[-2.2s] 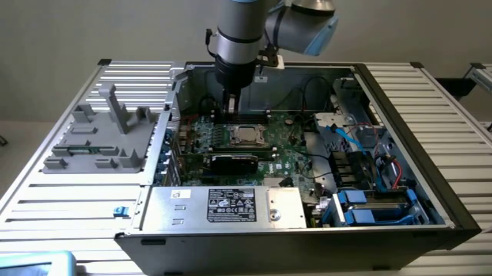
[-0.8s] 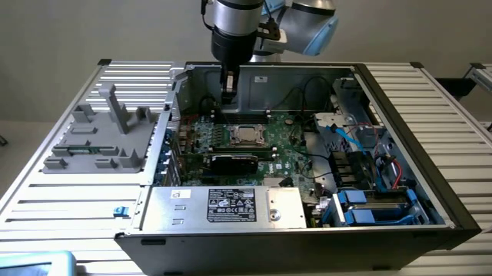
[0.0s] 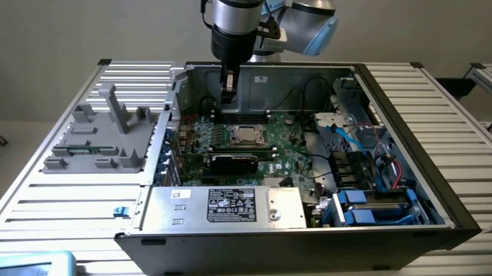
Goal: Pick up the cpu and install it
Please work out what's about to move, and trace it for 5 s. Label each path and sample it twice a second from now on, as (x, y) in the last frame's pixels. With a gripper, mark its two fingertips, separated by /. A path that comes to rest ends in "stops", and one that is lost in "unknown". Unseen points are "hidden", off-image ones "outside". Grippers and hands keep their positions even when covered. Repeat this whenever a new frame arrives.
gripper: (226, 102)/(226, 102) (226, 102)/(226, 102) (226, 102)/(226, 102) (226, 99)/(226, 99) (225, 96)/(225, 95) (225, 89)/(225, 89) stops

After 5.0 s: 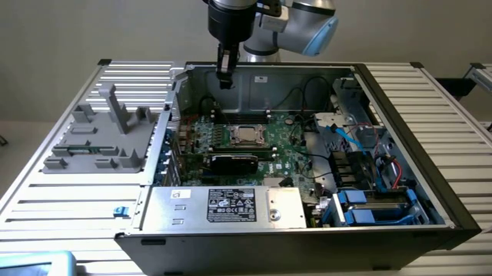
gripper: (226, 87)/(226, 87) (227, 88)/(227, 87) (228, 88)/(228, 88) (229, 89)/(229, 89) (231, 90)/(231, 89) (232, 90)/(232, 90) (233, 91)/(233, 90) (234, 91)/(235, 91) (236, 92)/(236, 92) stops

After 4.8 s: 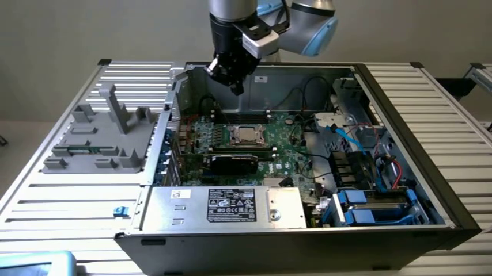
gripper: (237, 93)/(238, 93) (239, 94)/(239, 94) (239, 94)/(239, 94) (233, 94)/(233, 94) (226, 94)/(227, 94) (220, 95)/(220, 95) (217, 97)/(217, 97) stops

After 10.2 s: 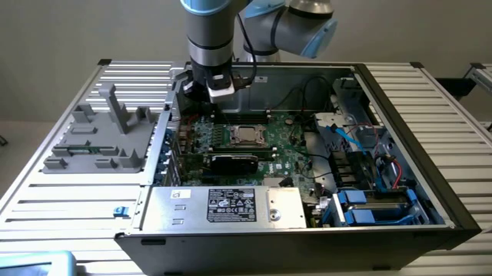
thin metal CPU socket lever: (224, 116) (224, 115) (225, 115) (228, 114) (230, 113) (233, 114) (238, 115) stops
gripper: (214, 108)/(214, 108) (214, 107)/(215, 107) (217, 107)/(217, 107) (221, 107)/(221, 106) (224, 106)/(224, 106) (227, 105)/(228, 105) (228, 105)/(229, 105) (229, 105)/(229, 105) (231, 105)/(231, 105) stops

